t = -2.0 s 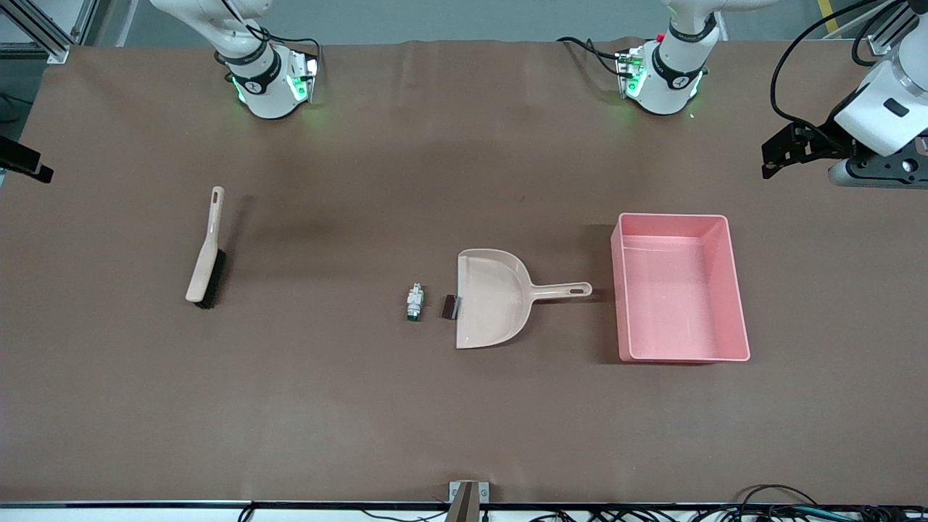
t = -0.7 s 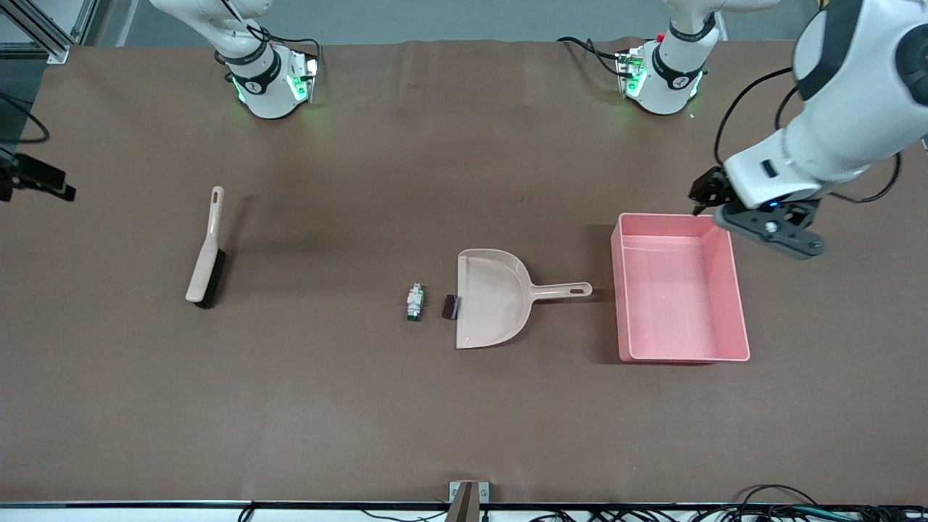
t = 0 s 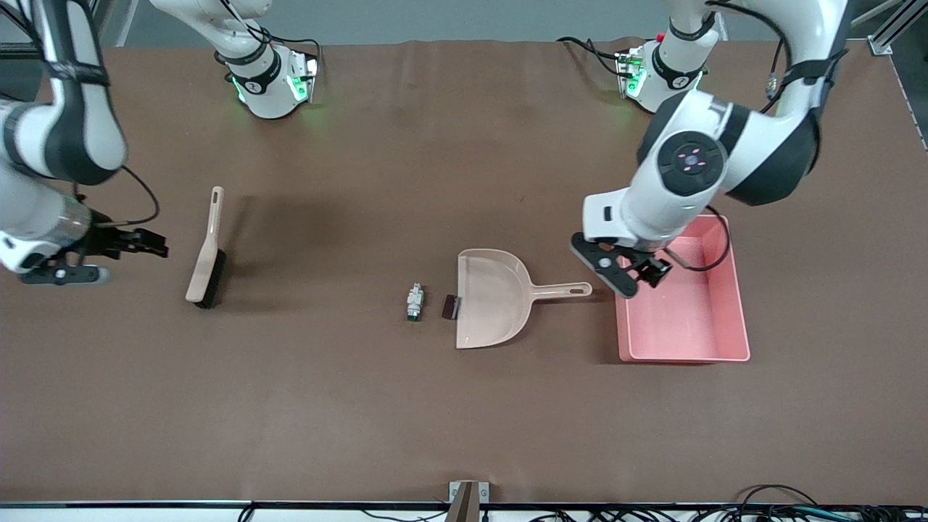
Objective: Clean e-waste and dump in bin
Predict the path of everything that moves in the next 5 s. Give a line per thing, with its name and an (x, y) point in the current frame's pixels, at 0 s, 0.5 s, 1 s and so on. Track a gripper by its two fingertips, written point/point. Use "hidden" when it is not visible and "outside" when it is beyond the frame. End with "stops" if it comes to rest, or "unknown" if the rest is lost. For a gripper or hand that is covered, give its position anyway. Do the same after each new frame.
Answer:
beige hand brush: (207, 257) (207, 257) (207, 257) (207, 257) (207, 257) (207, 257) (207, 258) (207, 258) (212, 259) (218, 260) (240, 259)
robot's left gripper: (597, 244)/(633, 277) (576, 257)/(594, 295) (558, 259)/(565, 294) (550, 266)/(555, 296) (547, 271)/(551, 298) (547, 277)/(550, 302) (547, 277)/(549, 301) stops
robot's right gripper: (122, 255)/(166, 253) (156, 251)/(195, 249) (175, 256)/(212, 254) (183, 256)/(219, 253) (187, 256)/(219, 253) (192, 257)/(220, 255) (199, 257)/(220, 255) (202, 257)/(218, 256) (214, 253)/(229, 252) (206, 258)/(222, 257) (240, 261)/(256, 259)

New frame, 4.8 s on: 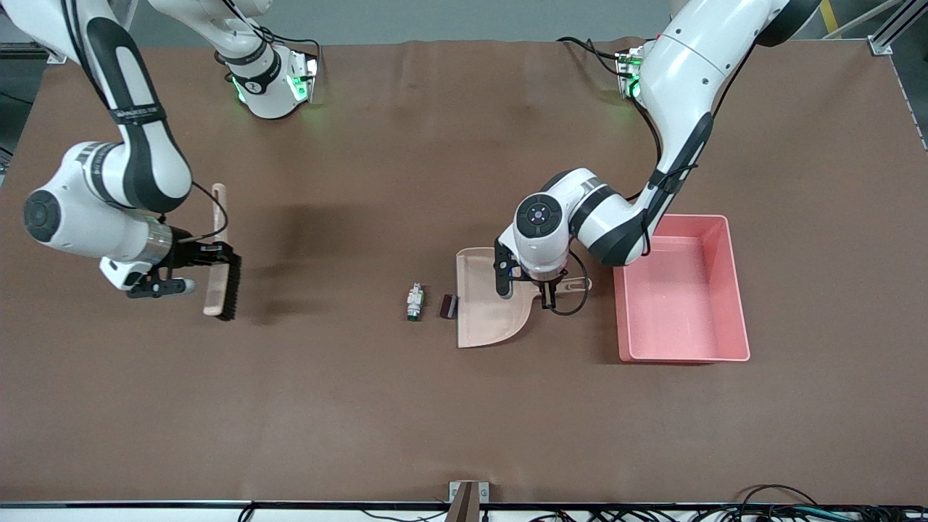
beige hand brush: (222, 261) (273, 257) (324, 257) (386, 265) (410, 265) (429, 265) (438, 263) (450, 259) (460, 254) (470, 249) (476, 247)
small push-button switch: (415, 302) (415, 302) (415, 302) (415, 302) (425, 301) (435, 300) (443, 301) (454, 303) (462, 304) stops
dark cylindrical capacitor: (448, 306) (448, 306) (448, 306) (448, 306) (448, 306) (449, 306) (454, 307) (474, 313) (496, 318) stops
robot's right gripper: (220, 262)/(236, 260) (269, 257)/(286, 256) (322, 257)/(339, 259) (382, 267)/(398, 270) (404, 272)/(420, 275) (422, 265)/(439, 266) (430, 265)/(446, 266) (442, 260)/(459, 261) (457, 251)/(474, 253) (461, 251)/(478, 254) (472, 245)/(489, 249)

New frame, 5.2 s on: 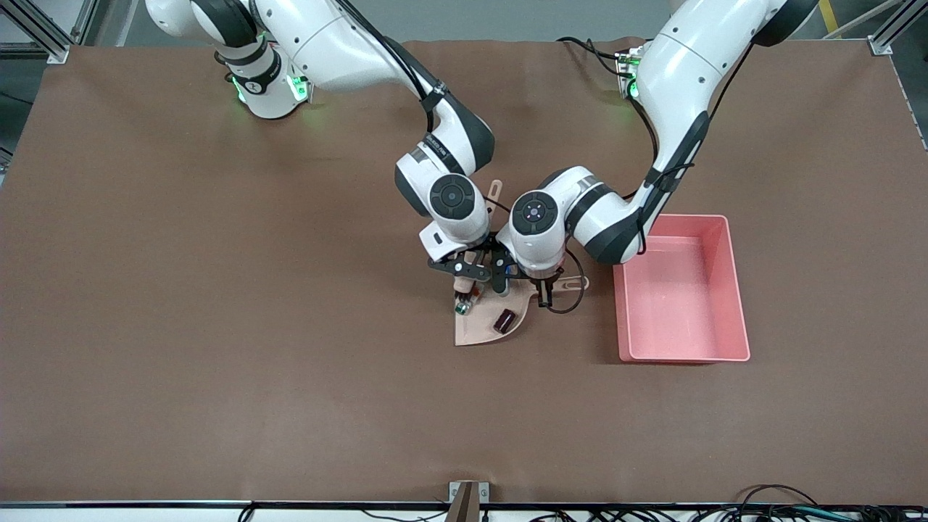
beige hand brush: (477, 246) (447, 270) (383, 280) (321, 290) (268, 281) (216, 272) (178, 264) (189, 261) (196, 258) stops
beige dustpan: (499, 293) (498, 293) (489, 295) (479, 297) (469, 296) (459, 294) (465, 295) (527, 303) (599, 311) (683, 312) (730, 301)
small push-button switch: (467, 300) (469, 297) (459, 299) (449, 300) (441, 297) (434, 295) (443, 295) (509, 302) (583, 308) (667, 308) (715, 297)
dark cylindrical capacitor: (505, 320) (497, 316) (490, 321) (484, 326) (475, 326) (465, 325) (474, 327) (540, 334) (616, 341) (699, 340) (741, 327)
robot's left gripper: (542, 280)/(544, 293) (542, 280)/(544, 294) (534, 285)/(534, 298) (524, 289)/(525, 301) (509, 287)/(509, 300) (500, 283)/(501, 296) (502, 288)/(503, 302) (558, 287)/(563, 303) (659, 289)/(665, 306) (738, 287)/(745, 303) (793, 277)/(798, 293)
robot's right gripper: (471, 245)/(487, 249) (444, 269)/(460, 273) (395, 280)/(413, 282) (313, 295)/(333, 295) (197, 311)/(217, 310) (215, 280)/(232, 280) (173, 262)/(189, 262) (191, 256)/(207, 256) (193, 257)/(209, 257) (193, 257)/(211, 256) (182, 256)/(215, 256)

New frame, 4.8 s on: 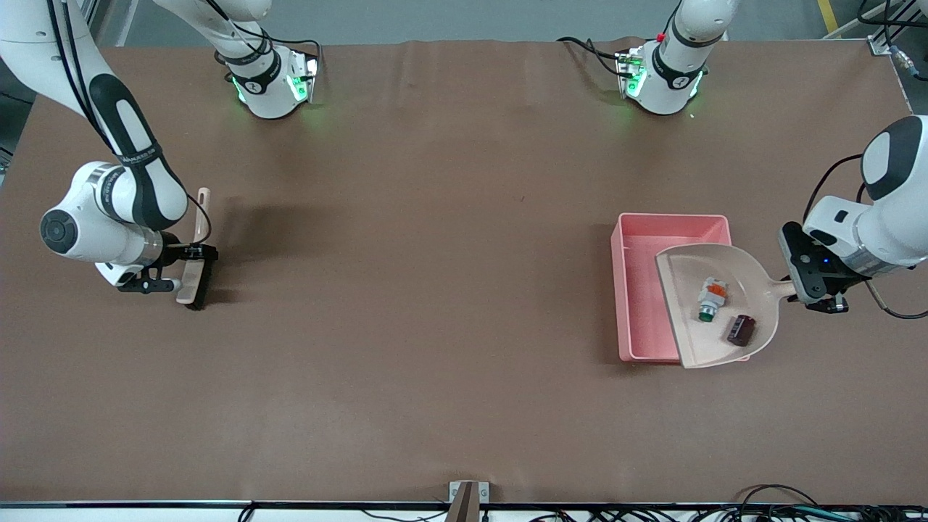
beige dustpan: (726, 303) (736, 296) (746, 289) (750, 285) (759, 289) (734, 297) (653, 302) (572, 307) (534, 302) (521, 291) (520, 290)
small push-button switch: (712, 299) (720, 293) (728, 287) (704, 287) (660, 299) (645, 309) stops
dark cylindrical capacitor: (741, 331) (740, 320) (740, 309) (703, 309) (663, 319) stops
robot's left gripper: (784, 281)/(790, 297) (793, 271)/(797, 287) (808, 271)/(812, 287) (807, 263)/(810, 279) (820, 264)/(823, 281) (820, 273)/(826, 291) (717, 275)/(723, 292) (609, 286)/(613, 301) (576, 289)/(577, 304) (564, 284)/(564, 298) (564, 277)/(564, 291)
robot's right gripper: (188, 256)/(214, 256) (178, 256)/(212, 256) (143, 277)/(179, 275) (84, 287)/(127, 279) (31, 242)/(82, 236) outside/(57, 146) outside/(38, 142) outside/(5, 167) outside/(7, 164) outside outside

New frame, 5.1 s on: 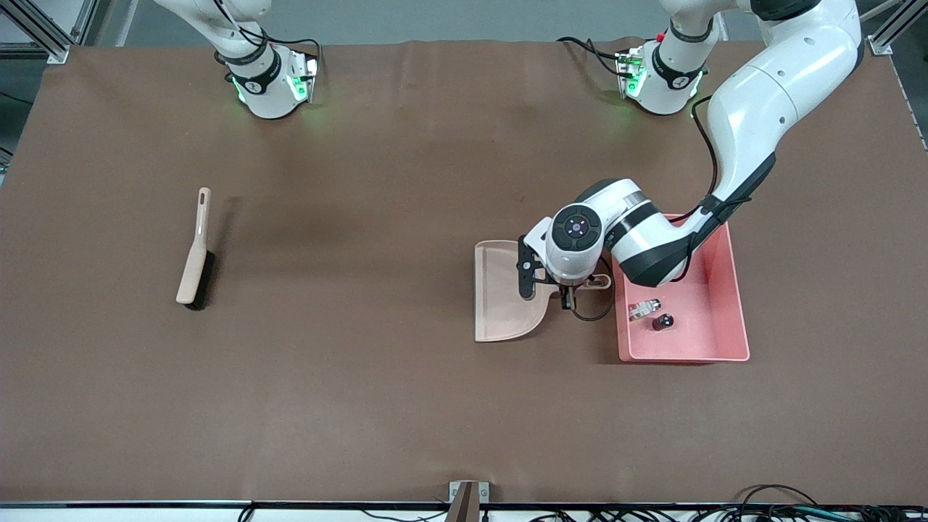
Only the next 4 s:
robot's left gripper: (563, 277)/(564, 291) (563, 280)/(564, 294) (564, 282)/(565, 296) (564, 269)/(573, 307) (579, 264)/(609, 297) (633, 278)/(678, 306) (671, 277)/(727, 298) (721, 243)/(785, 252) (743, 192)/(804, 195)
robot's right gripper: outside outside/(17, 154) outside/(18, 153) outside/(24, 160) outside/(32, 166) outside/(45, 182) stops

